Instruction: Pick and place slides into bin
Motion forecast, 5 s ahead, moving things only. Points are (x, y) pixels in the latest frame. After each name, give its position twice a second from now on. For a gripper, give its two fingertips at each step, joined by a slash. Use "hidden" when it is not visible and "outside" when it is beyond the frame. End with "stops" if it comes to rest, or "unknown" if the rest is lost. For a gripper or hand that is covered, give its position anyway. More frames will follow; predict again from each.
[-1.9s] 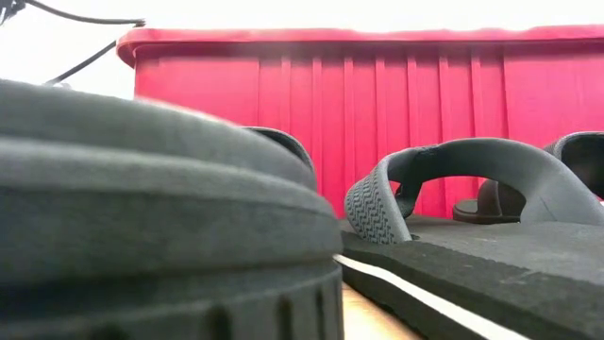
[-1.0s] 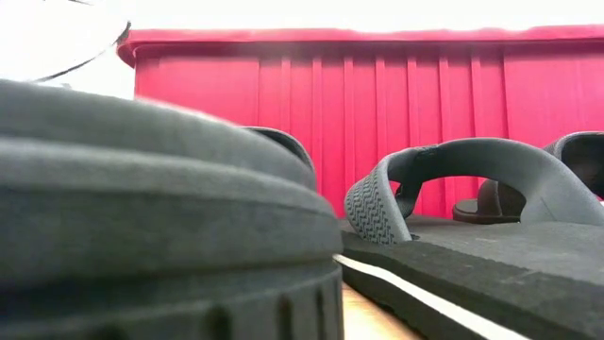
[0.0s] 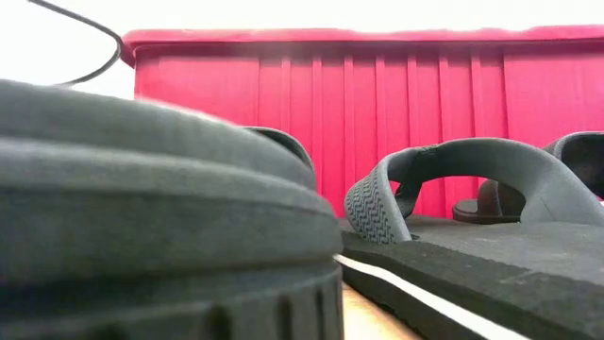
robot gripper: outside outside outside outside outside outside outside (234, 34)/(247, 32) (238, 68)/(251, 68) (255, 96)/(268, 96) outside

